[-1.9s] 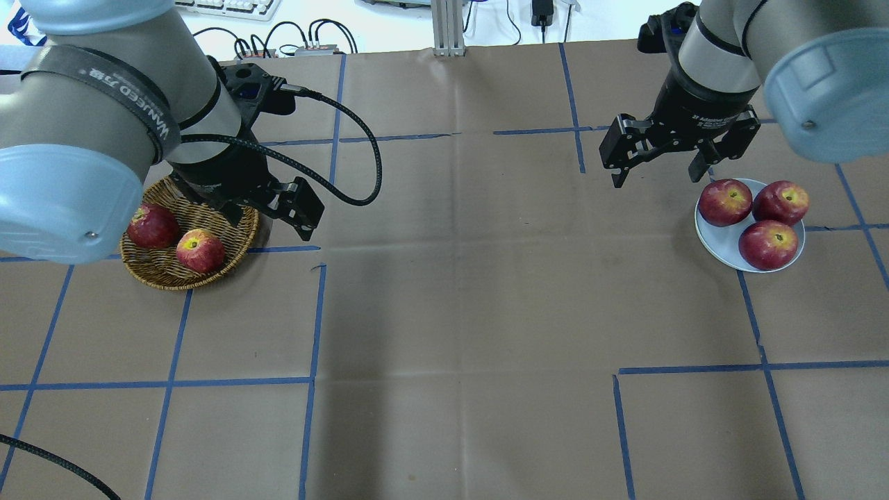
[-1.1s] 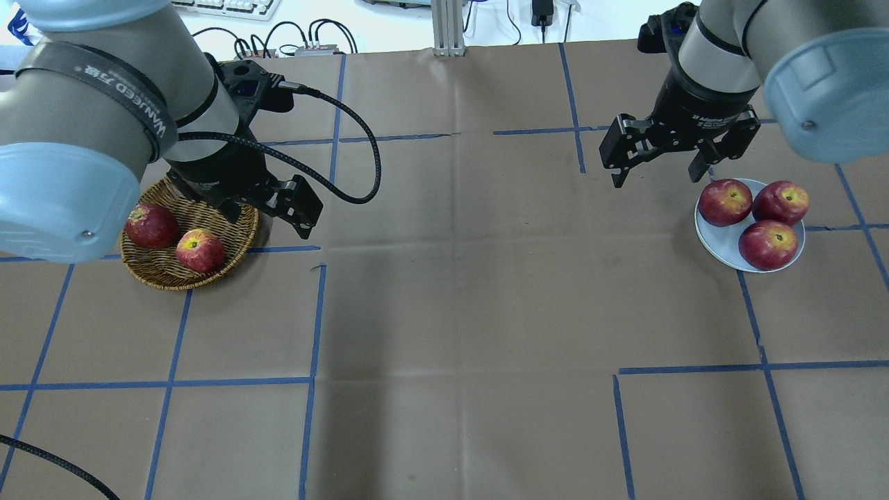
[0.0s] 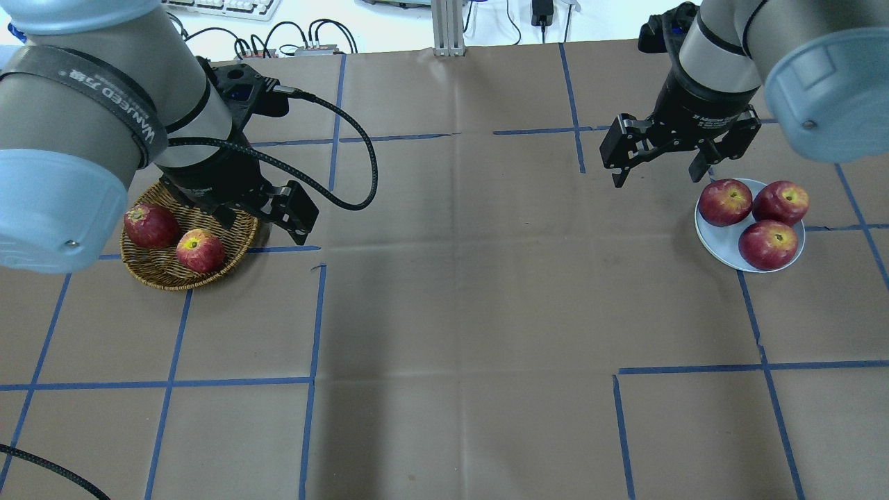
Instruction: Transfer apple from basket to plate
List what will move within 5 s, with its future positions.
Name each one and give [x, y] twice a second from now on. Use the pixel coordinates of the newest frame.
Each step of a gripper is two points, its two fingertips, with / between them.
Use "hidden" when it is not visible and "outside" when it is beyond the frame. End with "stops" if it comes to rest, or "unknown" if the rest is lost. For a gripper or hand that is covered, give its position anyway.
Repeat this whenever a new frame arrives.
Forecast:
red-yellow apple: [200, 251] [200, 251] [200, 251] [200, 251] [200, 251] [200, 251] [200, 251] [199, 251] [207, 247] [207, 246] [260, 222]
robot's left gripper: [231, 224]/[297, 237] [227, 230]/[294, 244] [219, 227]/[281, 243] [182, 227]/[229, 246] [161, 234]/[202, 249] [166, 241]/[204, 256] [176, 246]/[211, 259] [187, 252]/[209, 261] [197, 248]/[219, 257] [199, 245]/[221, 254] [241, 220]/[267, 231]

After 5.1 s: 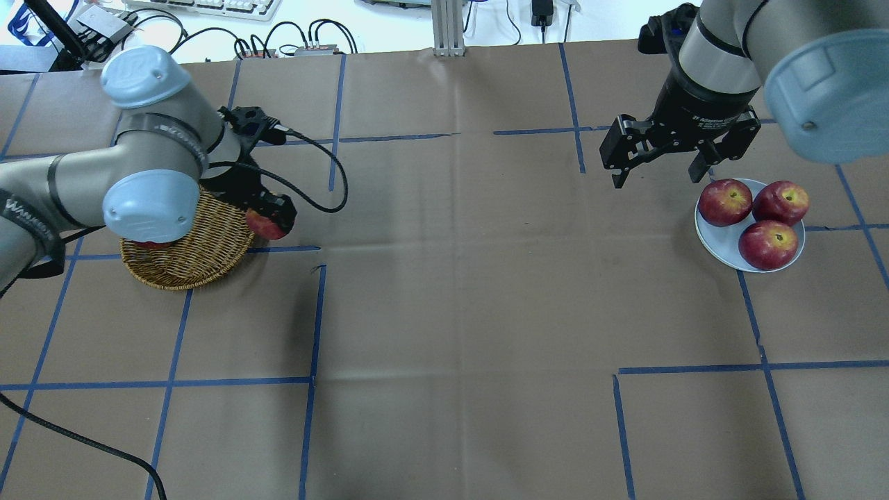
red-yellow apple: [268, 218] [383, 217] [411, 238] [429, 262] [445, 282] stops
robot's left gripper: [255, 217]/[283, 228] [368, 209]/[401, 216] [433, 220]/[465, 227] [438, 220]/[469, 227] [436, 215]/[468, 223] [381, 188]/[429, 198] [262, 173]/[328, 185] [175, 186]/[250, 200] [164, 189]/[240, 203] [166, 192]/[241, 206] [174, 205]/[247, 219]
robot's right gripper: [619, 181]/[690, 177] [619, 181]/[690, 177] [619, 181]/[690, 177] [619, 181]/[690, 177] [619, 181]/[690, 177] [619, 181]/[690, 177] [609, 182]/[681, 178] [562, 192]/[633, 191] [469, 218]/[533, 218] [415, 255]/[471, 253] [423, 269]/[474, 267]

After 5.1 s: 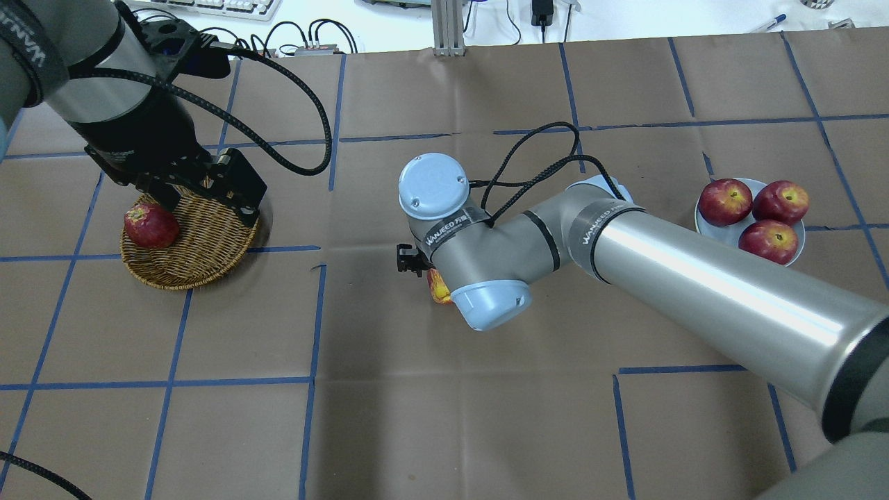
red-yellow apple: [447, 281] [447, 281] [454, 278] [533, 243] [612, 208] [693, 176] [799, 187] [794, 194] [780, 194] [772, 195] [772, 199]
robot's right gripper: [424, 271]/[474, 269] [425, 277]/[473, 275] [430, 277]/[467, 275] [438, 263]/[466, 263] [507, 211]/[539, 212] [670, 172]/[704, 170] [769, 184]/[802, 181] [763, 189]/[793, 186] [752, 191]/[782, 188] [751, 164]/[805, 157] [739, 152]/[798, 142]

